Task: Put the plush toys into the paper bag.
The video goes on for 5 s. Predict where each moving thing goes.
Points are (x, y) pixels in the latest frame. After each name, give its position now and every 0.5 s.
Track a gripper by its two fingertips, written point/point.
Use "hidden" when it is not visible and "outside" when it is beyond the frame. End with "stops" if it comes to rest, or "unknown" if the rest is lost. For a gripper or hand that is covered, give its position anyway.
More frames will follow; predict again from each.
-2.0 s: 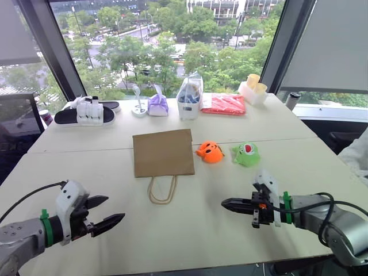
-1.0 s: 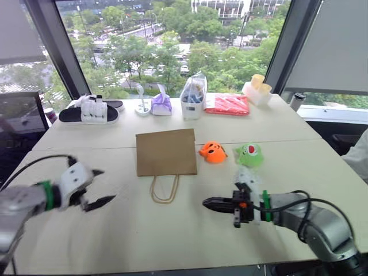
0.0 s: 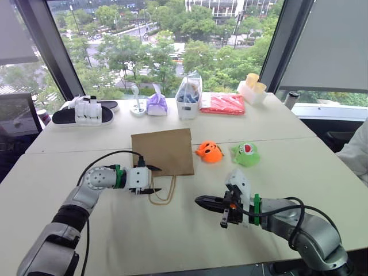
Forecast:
brown paper bag: (162, 154) (159, 158) (155, 168) (161, 166) (161, 168) (160, 169) (159, 171) (158, 168) (155, 169) stops
orange plush toy: (209, 152) (204, 151) (202, 151) (202, 151) (202, 151) (202, 151) (202, 151) (202, 151) (199, 150) (202, 144) (207, 137)
green plush toy: (246, 154) (240, 153) (237, 152) (237, 152) (237, 152) (237, 152) (237, 152) (237, 152) (235, 151) stops
left gripper: (162, 170)/(162, 189) (162, 182)/(163, 184) (156, 181)/(156, 184) (163, 168)/(165, 170) (166, 161)/(167, 162) (166, 151)/(167, 153) (166, 142)/(167, 144) (163, 145)/(164, 147) (162, 148)/(163, 149) (161, 144)/(163, 145) (163, 139)/(165, 141)
right gripper: (195, 199)/(195, 201) (199, 196)/(198, 197) (208, 182)/(207, 184) (180, 183)/(180, 185) (171, 180)/(170, 182) (166, 180)/(165, 182) (162, 180)/(160, 182) (193, 159)/(183, 166) (204, 142)/(194, 150) (206, 140)/(200, 145) (210, 135)/(205, 139)

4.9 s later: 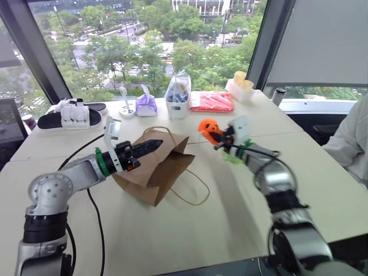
orange plush toy: (211, 131) (190, 160) (176, 166) (167, 170) (164, 166) (163, 165) (164, 165) (165, 161) hidden hidden (163, 157)
green plush toy: (235, 151) (235, 151) (235, 151) (235, 151) (235, 151) (233, 151) (235, 151) (208, 151) (179, 161) (172, 163) (169, 163)
left gripper: (162, 140)/(163, 141) (168, 138)/(170, 140) (172, 138)/(173, 140) (173, 139)/(175, 140) (170, 136)/(171, 138) (169, 134)/(170, 136) (167, 135)/(168, 137) (167, 128)/(168, 130) (170, 128)/(171, 129) (166, 126)/(167, 127) (160, 122)/(161, 124)
right gripper: (213, 130)/(209, 133) (195, 157)/(191, 163) (177, 161)/(174, 166) (167, 164)/(163, 169) (181, 144)/(170, 163) (224, 139)/(215, 149) (234, 142)/(230, 147) (208, 144)/(204, 148) (175, 152)/(172, 156) (176, 146)/(168, 155) (185, 138)/(172, 152)

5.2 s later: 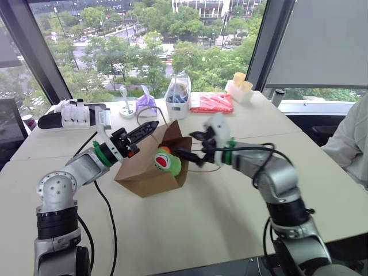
brown paper bag: (155, 161) (154, 162) (154, 162) (173, 156) (188, 156) (190, 160) (191, 159) stops
orange plush toy: (163, 157) (162, 158) (162, 158) (181, 151) hidden hidden hidden (195, 157) hidden hidden hidden
green plush toy: (168, 163) (167, 163) (167, 163) (173, 159) (175, 159) (176, 161) (178, 163) (181, 164) (183, 164) hidden hidden
left gripper: (158, 121)/(159, 122) (156, 123)/(158, 124) (157, 124)/(158, 125) (169, 117)/(170, 119) (177, 113)/(178, 114) (168, 123)/(172, 126) (152, 139)/(159, 143) (142, 154)/(152, 161) (158, 165)/(171, 176) (164, 166)/(178, 180) (169, 168)/(183, 182)
right gripper: (189, 134)/(174, 151) (230, 149)/(213, 152) (211, 158)/(210, 160) (212, 130)/(210, 132) (209, 115)/(208, 117) (205, 131)/(203, 132) (201, 154)/(199, 155) (196, 172)/(195, 173) (190, 170)/(189, 172) (185, 173)/(184, 175) (182, 174)/(181, 176)

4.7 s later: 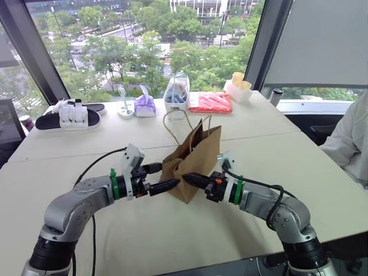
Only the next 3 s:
brown paper bag: (191, 160) (195, 161) (199, 161) (206, 159) (209, 153) (202, 154) (198, 155)
left gripper: (164, 166)/(180, 181) (171, 170)/(185, 184) (178, 173)/(186, 182) (185, 165)/(186, 167) (187, 141)/(190, 144) (172, 143)/(177, 153) (161, 140)/(170, 158)
right gripper: (183, 174)/(182, 176) (181, 174)/(180, 176) (180, 173)/(178, 174) (185, 174)/(183, 176) (194, 180)/(193, 182) (199, 182)/(197, 184) (201, 183)/(200, 185)

